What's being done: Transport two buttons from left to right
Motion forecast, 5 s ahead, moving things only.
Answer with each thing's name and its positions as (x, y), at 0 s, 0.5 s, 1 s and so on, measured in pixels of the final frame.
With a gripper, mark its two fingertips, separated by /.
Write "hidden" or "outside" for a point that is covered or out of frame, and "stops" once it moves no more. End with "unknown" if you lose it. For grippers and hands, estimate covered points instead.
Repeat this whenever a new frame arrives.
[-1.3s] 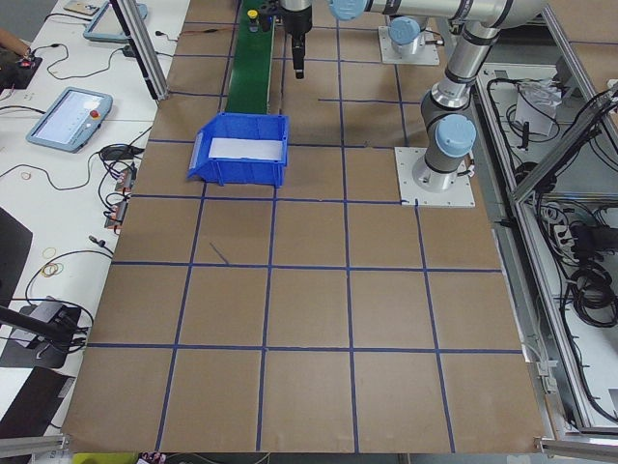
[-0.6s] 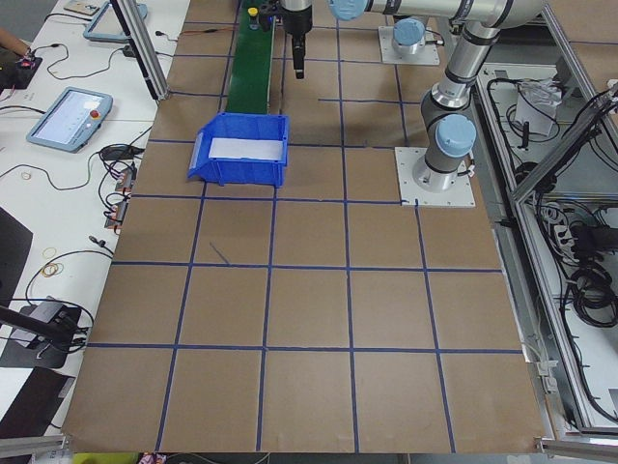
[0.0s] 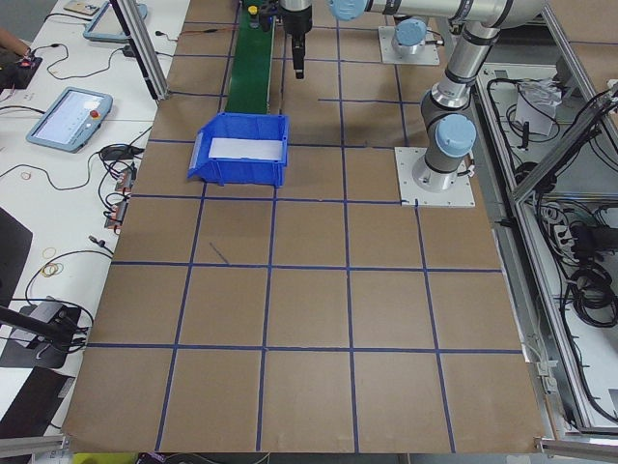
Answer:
robot's right gripper: (264, 11)/(245, 10) (266, 15)/(247, 15) (267, 14)/(247, 15) (266, 14)/(247, 15) (266, 15)/(247, 15) (265, 15)/(248, 16) (258, 9)/(249, 9) outside outside outside outside

